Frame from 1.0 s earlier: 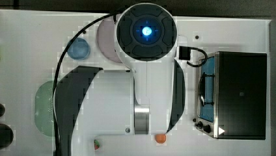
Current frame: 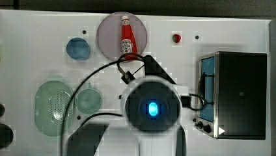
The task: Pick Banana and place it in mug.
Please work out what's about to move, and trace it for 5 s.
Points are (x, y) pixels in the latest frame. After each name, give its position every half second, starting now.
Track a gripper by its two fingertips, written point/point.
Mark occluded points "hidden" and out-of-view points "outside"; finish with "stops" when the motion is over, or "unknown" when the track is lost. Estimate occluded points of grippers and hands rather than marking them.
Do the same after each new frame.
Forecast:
peeled yellow banana: hidden hidden (142, 93) hidden hidden hidden hidden hidden (113, 94) (91, 100) (79, 100)
gripper: (152, 104)/(133, 83) (153, 113)/(137, 99) (158, 101)/(141, 92) (157, 101)/(141, 95) (151, 96)/(137, 92) (146, 92)/(139, 91) (151, 95)/(144, 92) (152, 102)/(142, 99) (135, 103)/(124, 100) (88, 116)/(78, 112) (71, 109)/(63, 105)

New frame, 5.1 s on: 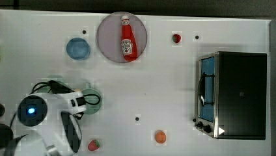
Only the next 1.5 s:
gripper: (75, 109)/(67, 105) (93, 115)/(78, 105) (88, 102)/(69, 89) (113, 96)/(93, 76)

